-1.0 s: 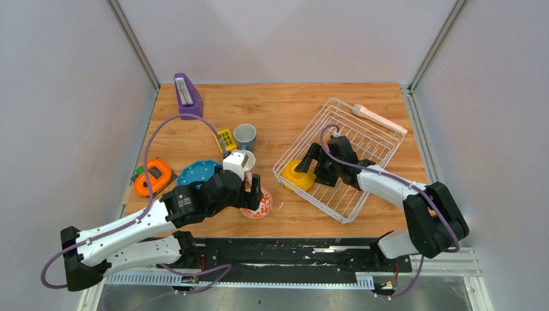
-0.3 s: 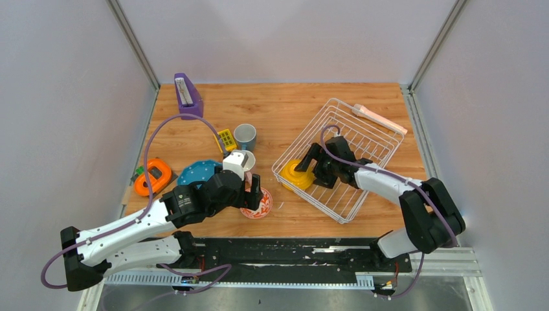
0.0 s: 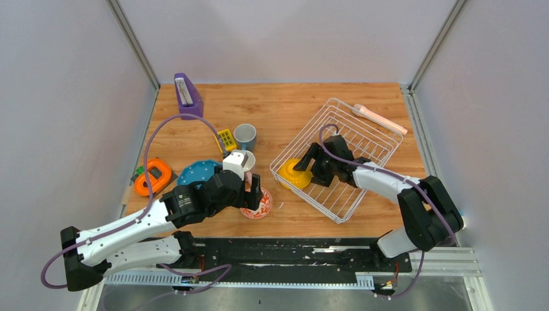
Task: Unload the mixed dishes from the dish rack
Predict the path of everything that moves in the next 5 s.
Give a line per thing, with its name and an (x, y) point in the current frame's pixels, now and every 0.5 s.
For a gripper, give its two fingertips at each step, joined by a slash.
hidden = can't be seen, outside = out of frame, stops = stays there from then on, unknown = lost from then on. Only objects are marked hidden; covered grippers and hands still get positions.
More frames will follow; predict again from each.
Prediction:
yellow bowl: (295, 174) (297, 174) (297, 167) (305, 161) (301, 163) (298, 164) (297, 163) (295, 167) (263, 166) (242, 193) (245, 200)
robot's left gripper: (238, 188)/(262, 194) (238, 189)/(262, 195) (238, 188)/(262, 194) (250, 180)/(272, 185) (278, 165)/(290, 174) (286, 166)/(291, 173) (291, 172)/(291, 172) (293, 175)/(293, 175) (268, 172)/(268, 172) (251, 201)/(251, 201) (259, 205)/(259, 205)
robot's right gripper: (295, 168)/(310, 179) (301, 168)/(312, 177) (303, 163)/(314, 171) (313, 160)/(323, 167) (313, 165)/(319, 169) (313, 167)/(316, 169) (313, 166)/(314, 167) (316, 162)/(320, 167) (328, 157)/(339, 167) (334, 159)/(349, 171) (337, 160)/(354, 172)

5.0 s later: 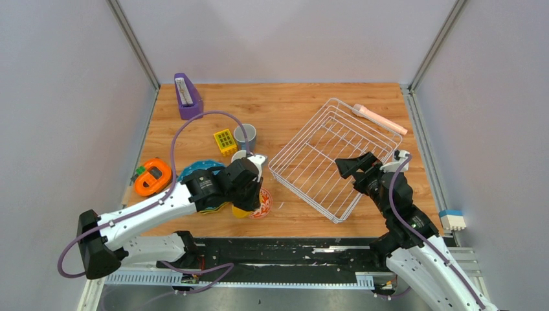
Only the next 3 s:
robot's left gripper: (259, 205)/(259, 205) (263, 208)/(263, 208) (265, 209)/(267, 210) (261, 207)/(276, 215) (257, 195)/(280, 207) (224, 162)/(249, 160) (209, 166)/(233, 160)
robot's right gripper: (337, 160)/(353, 172) (340, 160)/(356, 172) (341, 160)/(358, 173) (343, 161)/(359, 174) (343, 161)/(359, 174) (344, 162)/(362, 175) (346, 164)/(364, 177)

